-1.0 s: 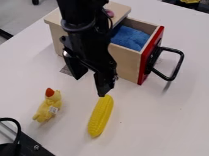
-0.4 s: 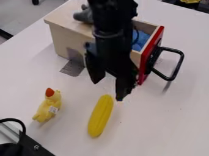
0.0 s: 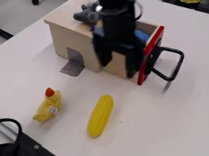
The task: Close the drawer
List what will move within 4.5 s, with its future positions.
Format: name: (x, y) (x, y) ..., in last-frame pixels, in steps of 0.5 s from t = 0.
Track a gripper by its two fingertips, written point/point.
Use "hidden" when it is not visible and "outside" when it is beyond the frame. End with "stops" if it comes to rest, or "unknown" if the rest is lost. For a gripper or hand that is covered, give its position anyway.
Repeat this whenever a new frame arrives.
red-fronted wooden drawer: (134, 51) (134, 51) (134, 51) (129, 49) (120, 46) (112, 43) (104, 41) (97, 39) stops
black robot gripper: (104, 66)/(130, 77) (148, 62)/(175, 75) (169, 65)/(195, 78) (162, 66)/(183, 77) (152, 67)/(168, 75) (143, 67)/(153, 73) (133, 66)/(141, 70) (122, 63)/(135, 68) (120, 51)/(141, 58) (125, 33)/(151, 39)

